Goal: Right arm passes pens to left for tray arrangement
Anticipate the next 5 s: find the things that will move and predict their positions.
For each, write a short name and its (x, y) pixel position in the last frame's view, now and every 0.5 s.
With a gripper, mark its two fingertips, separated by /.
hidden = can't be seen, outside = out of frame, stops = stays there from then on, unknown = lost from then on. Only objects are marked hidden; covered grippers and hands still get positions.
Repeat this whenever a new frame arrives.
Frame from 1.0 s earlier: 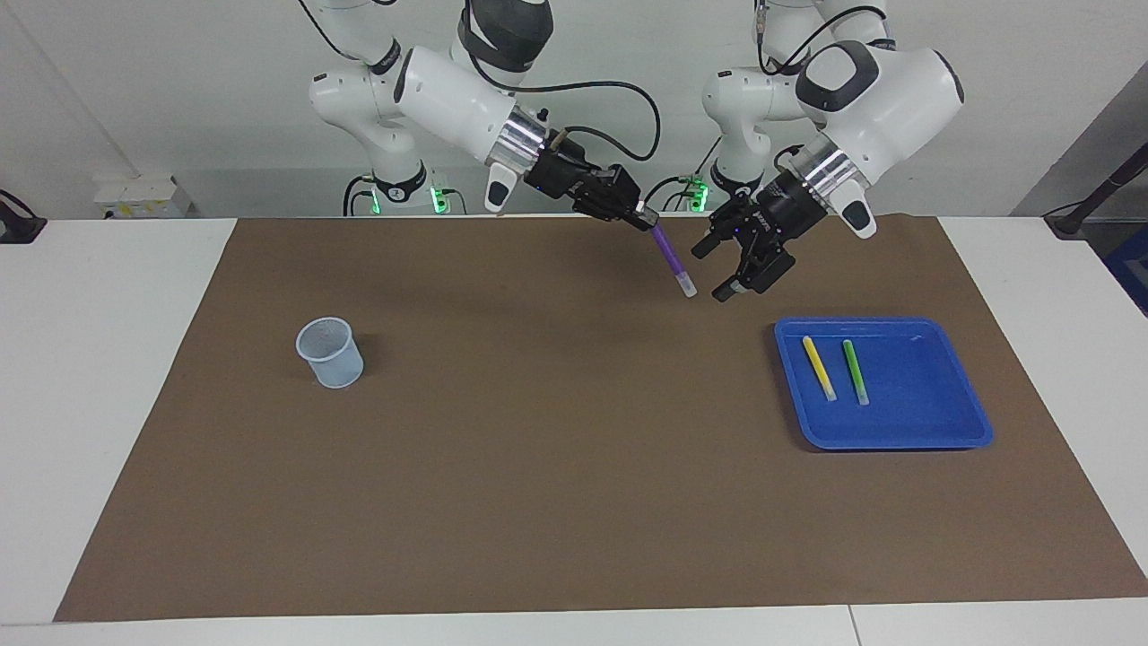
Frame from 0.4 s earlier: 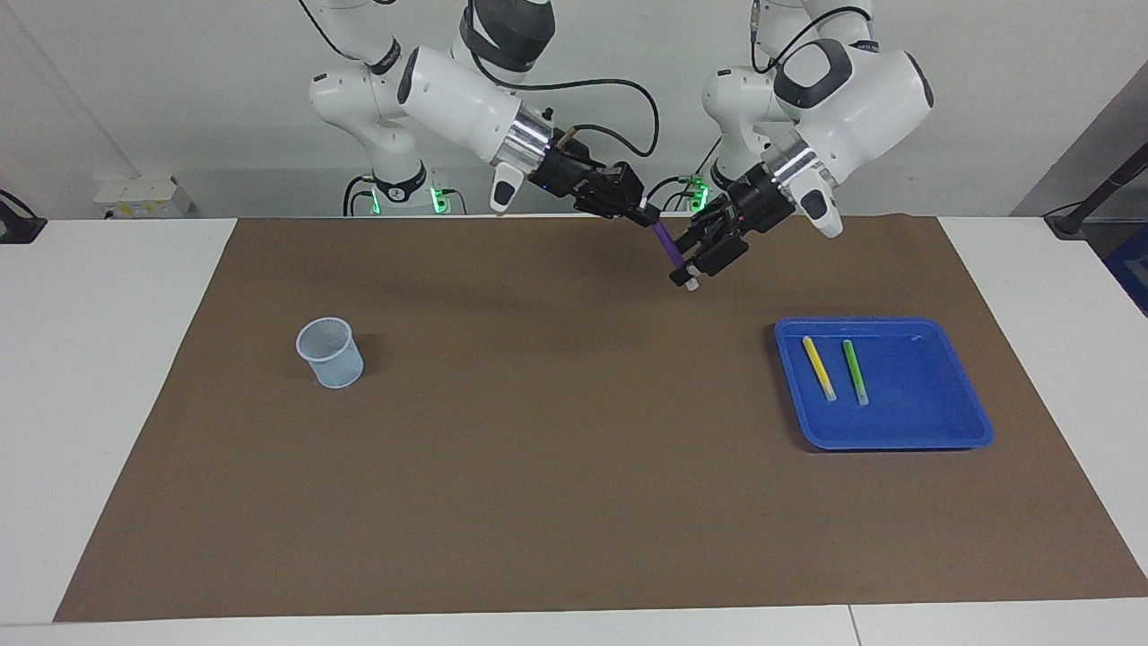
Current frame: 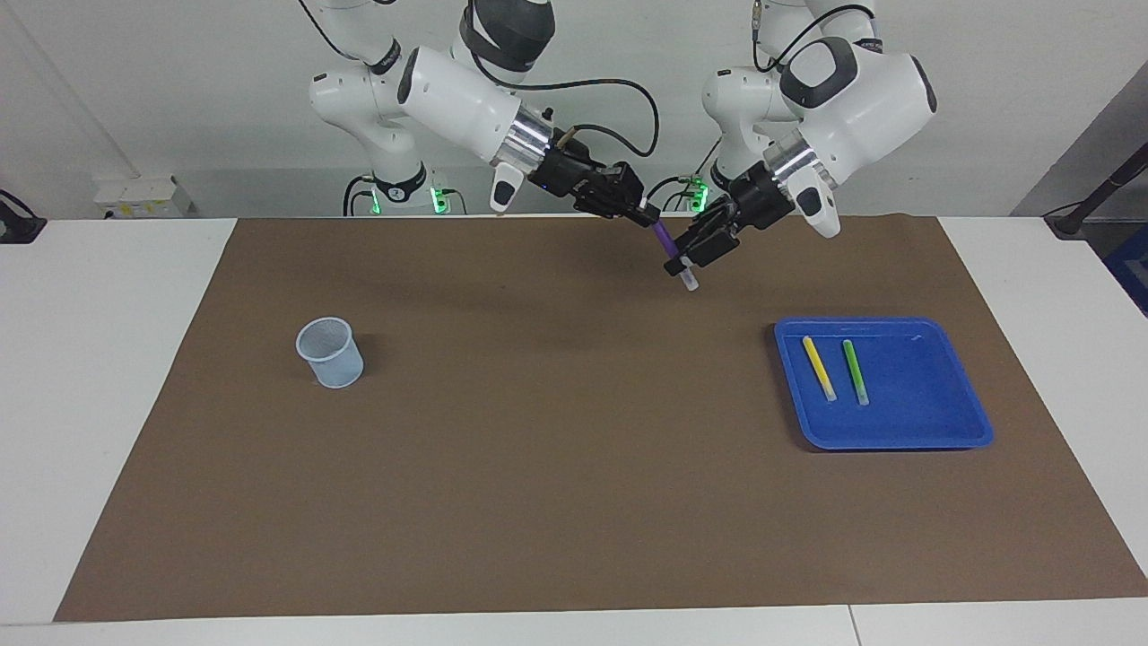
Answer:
purple pen: (671, 253) (671, 252) (673, 250) (671, 245) (699, 243) (775, 242) (821, 265) (867, 288) (885, 322) (885, 345) (890, 359)
robot's left gripper: (669, 266)/(672, 251) (669, 260)/(671, 255) (669, 257)/(670, 252) (665, 250)/(666, 246) (684, 251)/(689, 248) (768, 251)/(775, 250) (825, 254)/(834, 255) (861, 292)/(869, 293) (881, 328)/(890, 328) (882, 356)/(890, 356) (888, 364)/(897, 364)
robot's right gripper: (651, 221)/(658, 218) (650, 221)/(657, 218) (650, 219)/(657, 216) (627, 228)/(657, 214) (568, 245)/(618, 227) (473, 266)/(528, 251) (398, 274)/(458, 259) (330, 294)/(397, 283) (334, 291)/(399, 279) (312, 292)/(377, 282) (312, 286)/(376, 275)

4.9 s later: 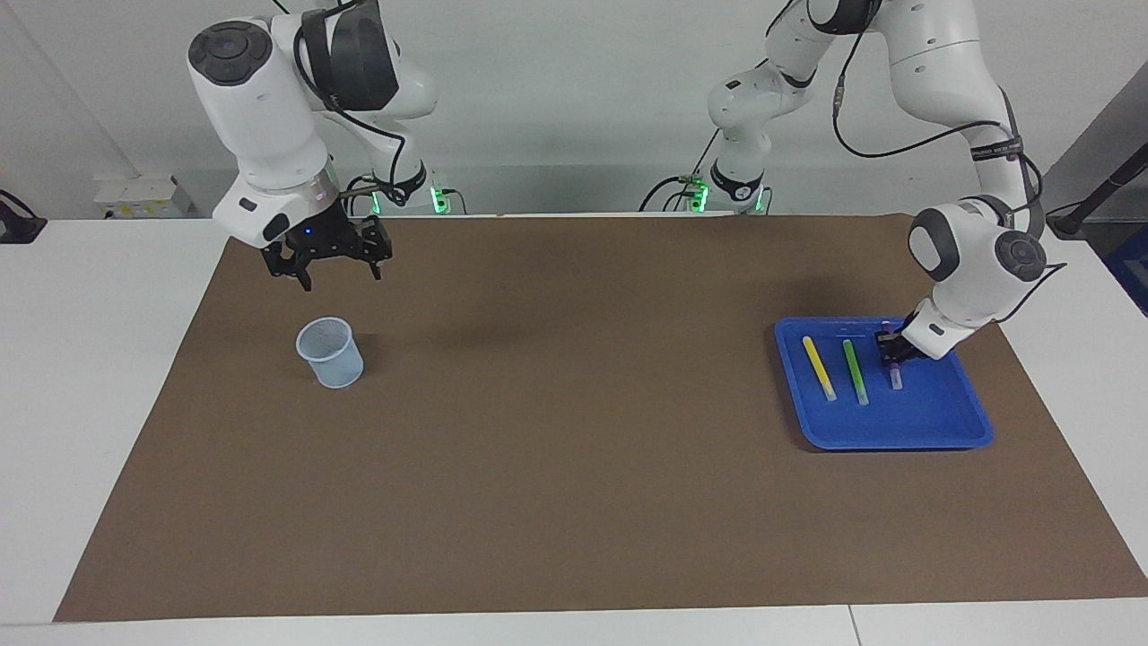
robot's left gripper: (887, 363)/(896, 363) (876, 364)/(906, 364) (878, 357)/(925, 359) (891, 349)/(942, 351) (894, 326)/(950, 327) (883, 294)/(943, 296) (870, 242)/(932, 242) (858, 236)/(918, 233) (845, 250)/(903, 249) (847, 248)/(906, 247) (853, 234)/(912, 232)

